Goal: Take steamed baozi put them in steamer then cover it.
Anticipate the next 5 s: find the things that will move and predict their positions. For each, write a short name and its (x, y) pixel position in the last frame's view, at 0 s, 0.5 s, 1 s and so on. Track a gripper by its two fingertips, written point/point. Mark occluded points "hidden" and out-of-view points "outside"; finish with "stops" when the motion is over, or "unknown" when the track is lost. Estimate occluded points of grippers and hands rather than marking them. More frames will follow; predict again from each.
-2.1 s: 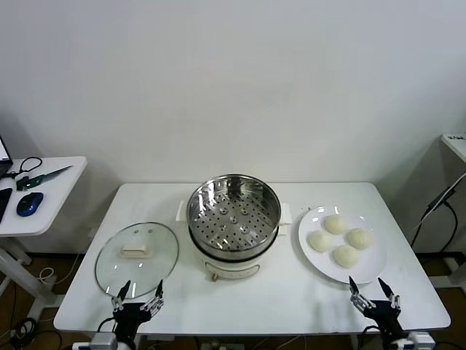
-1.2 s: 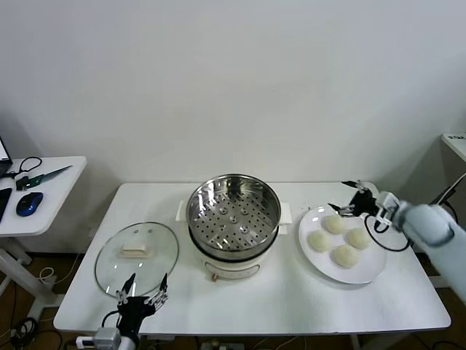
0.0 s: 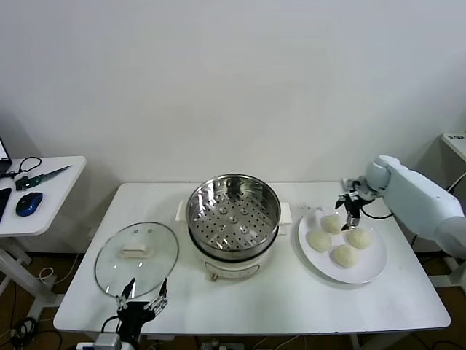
white baozi: (335, 224) (335, 224) (333, 214) (297, 171) (258, 180) (237, 194) (232, 198) stops
robot's right gripper: (338, 211)/(343, 233) (336, 215)/(340, 232) (334, 208)/(338, 223) (295, 158)/(306, 173) (243, 181)/(263, 188) (228, 195)/(246, 197) (222, 197)/(245, 200) (243, 176)/(269, 187) (317, 194)/(332, 218) (326, 221)/(333, 245) (321, 233)/(324, 252)

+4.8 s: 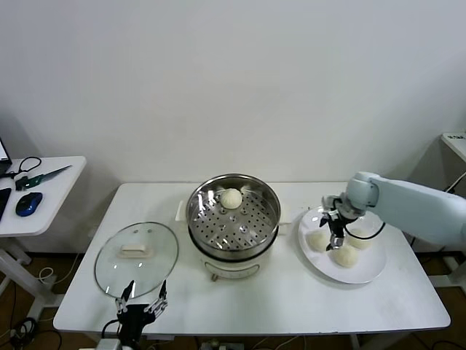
white baozi: (320, 241) (319, 239) (280, 228) (240, 218) (208, 210) (206, 214) stops
white baozi: (346, 256) (346, 256) (346, 256) (346, 256) (346, 256) (346, 256) (346, 256) (346, 256) (346, 256) (344, 250) (339, 222)
robot's right gripper: (323, 229)/(329, 253) (320, 232)/(323, 248) (293, 182)/(297, 199) (232, 190)/(236, 209) (210, 205)/(212, 222) (209, 201)/(211, 226) (282, 190)/(290, 215) (338, 221)/(347, 246) (348, 240)/(355, 266) (347, 247)/(353, 268) (336, 215)/(346, 236)

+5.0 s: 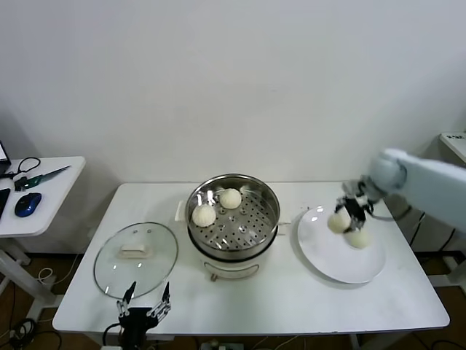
white baozi: (339, 222) (280, 187) (242, 219) (235, 230) (229, 239) stops
white baozi: (359, 238) (359, 238) (359, 238) (359, 238) (359, 238) (359, 238) (359, 238) (359, 238) (359, 236) (359, 233) (314, 203)
robot's right gripper: (336, 215)/(346, 236) (272, 182)/(294, 197) (232, 219)/(257, 224) (220, 239)/(244, 242) (218, 229)/(247, 233) (291, 174)/(315, 191) (355, 194)/(369, 217) (365, 219)/(375, 242) (360, 227)/(367, 248) (362, 225)/(367, 242) (337, 176)/(342, 194)

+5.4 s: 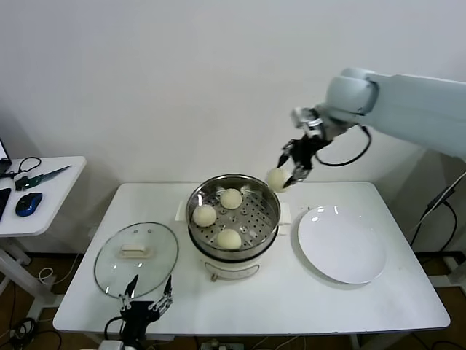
white baozi: (278, 179) (260, 202) (258, 213) stops
robot's left gripper: (138, 276)/(171, 276) (136, 278)/(168, 278) (135, 278)/(168, 278) (135, 277)/(168, 277) (130, 268)/(163, 269) (129, 253)/(162, 256) (121, 247)/(155, 253) (99, 239)/(126, 251) (111, 246)/(125, 259) (121, 238)/(130, 251) (125, 235)/(131, 246)
robot's right gripper: (282, 170)/(288, 190) (260, 194)/(265, 213) (260, 205)/(264, 224) (258, 197)/(263, 222) (258, 154)/(253, 181) (316, 136)/(296, 155) (361, 189)/(334, 197) (367, 255)/(340, 258) (360, 274)/(331, 276) (361, 281)/(332, 282) (360, 282)/(331, 282)

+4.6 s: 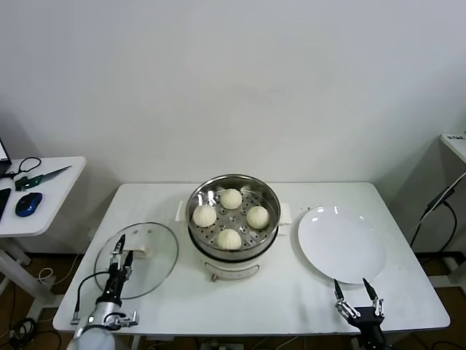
glass lid with white handle: (137, 260) (137, 260) (133, 261) (145, 238) (157, 215) (182, 203) (224, 206) (233, 209) stops
robot's left gripper: (123, 236)/(131, 249) (127, 235)/(131, 245) (130, 242)/(130, 243) (117, 224)/(118, 226) (120, 184)/(121, 186) (175, 177)/(176, 179) (220, 180)/(221, 182) (231, 187)/(232, 189) (232, 188)/(232, 190) (231, 190)/(231, 191) (228, 188)/(232, 201)
robot's right gripper: (361, 282)/(332, 282) (360, 282)/(331, 282) (362, 280)/(332, 280) (363, 276)/(333, 277) (362, 274)/(332, 275) (358, 268)/(328, 269) (361, 266)/(331, 267) (365, 266)/(335, 266) (366, 267)/(336, 267) (365, 265)/(335, 266) (364, 262)/(333, 262)

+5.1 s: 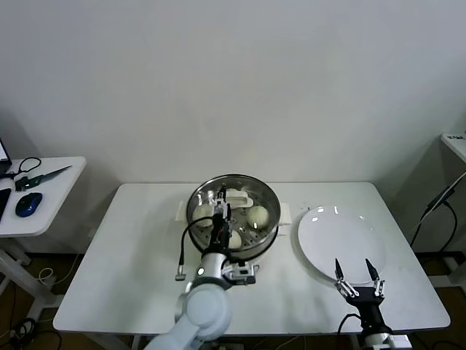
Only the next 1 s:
robot's left gripper: (225, 187)/(230, 203) (193, 193)/(213, 213) (138, 223)/(171, 231)

